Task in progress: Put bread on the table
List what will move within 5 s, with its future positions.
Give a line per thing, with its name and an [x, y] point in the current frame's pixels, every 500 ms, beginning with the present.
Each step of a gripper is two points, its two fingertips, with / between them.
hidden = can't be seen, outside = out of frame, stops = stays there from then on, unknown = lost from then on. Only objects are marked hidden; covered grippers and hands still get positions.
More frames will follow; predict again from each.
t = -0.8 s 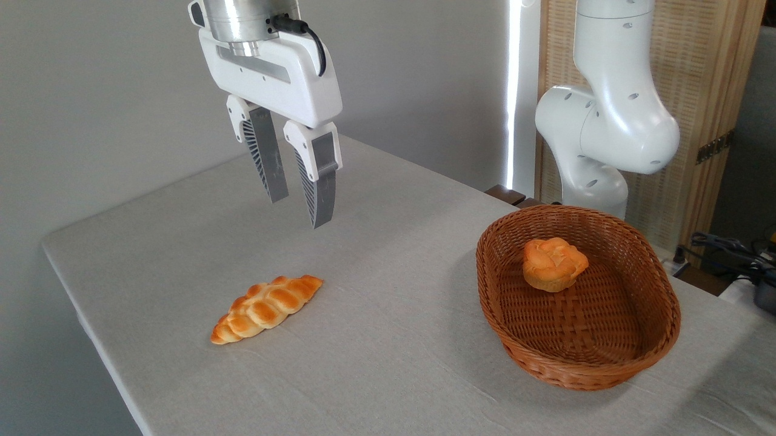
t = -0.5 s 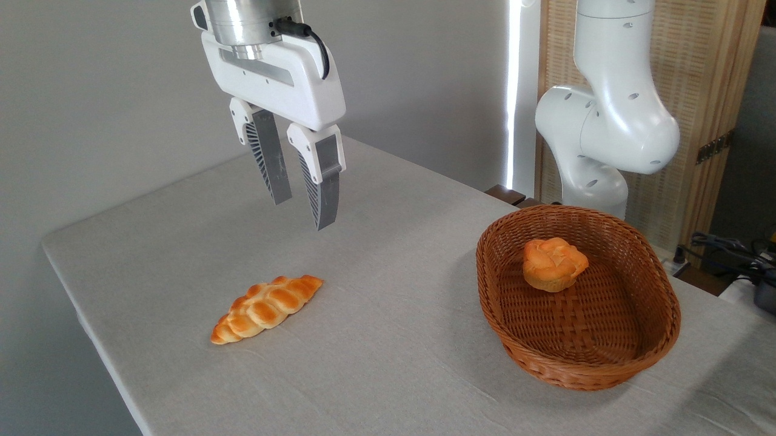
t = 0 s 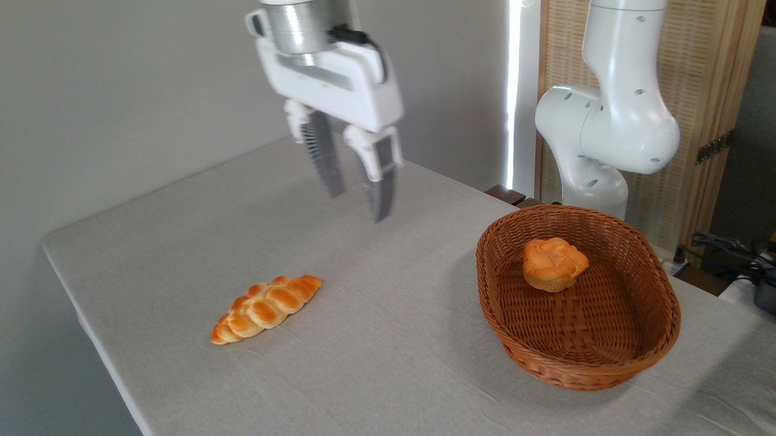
round orange muffin bread: [554, 264] [554, 264] [554, 264] [554, 264] [554, 264] [554, 264] [517, 225] [373, 302] [335, 352] [334, 356] [332, 358]
robot gripper: [337, 195]/[382, 219] [467, 200]/[509, 236] [515, 222]/[540, 258] [547, 241]/[571, 277] [550, 249]/[572, 286] [555, 258]/[565, 274] [518, 218]/[529, 233] [375, 292]/[388, 308] [337, 345]/[353, 362] [330, 336]/[355, 362] [319, 300]/[351, 329]

